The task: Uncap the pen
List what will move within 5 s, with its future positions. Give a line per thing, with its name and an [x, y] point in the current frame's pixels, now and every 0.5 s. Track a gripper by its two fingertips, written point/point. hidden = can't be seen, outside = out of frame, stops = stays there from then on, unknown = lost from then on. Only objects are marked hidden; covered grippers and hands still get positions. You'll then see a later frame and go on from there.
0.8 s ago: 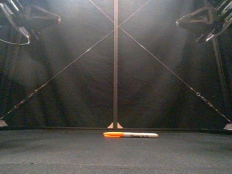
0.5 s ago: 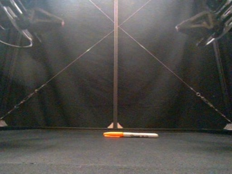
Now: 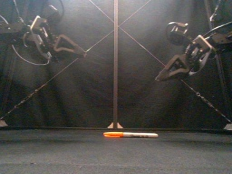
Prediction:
orange pen cap: [113, 135] [114, 135] [114, 135] [111, 130] [101, 107] [97, 98] [97, 96] [94, 97] [88, 96] [80, 90] [79, 88]
gray marker with orange tip: [134, 135] [134, 135] [134, 135] [131, 130] [120, 108] [118, 99] [117, 97] [120, 97] [129, 93] [139, 88] [141, 87]
robot's left gripper: [81, 60]/[80, 56] [92, 79]/[92, 71] [93, 80]/[93, 72] [94, 82]/[93, 75] [92, 88]/[91, 84] [91, 93]/[90, 90] [91, 94]/[90, 91] [91, 94]/[90, 92] [80, 94]/[79, 92] [74, 87]/[72, 85] [74, 87]/[72, 85]
robot's right gripper: [153, 83]/[153, 83] [141, 109]/[140, 112] [140, 125]/[140, 126] [134, 115]/[134, 116] [126, 94]/[126, 96] [125, 89]/[125, 91] [125, 88]/[124, 90] [126, 87]/[125, 89] [139, 84]/[138, 86] [148, 81]/[147, 84] [149, 81]/[147, 84]

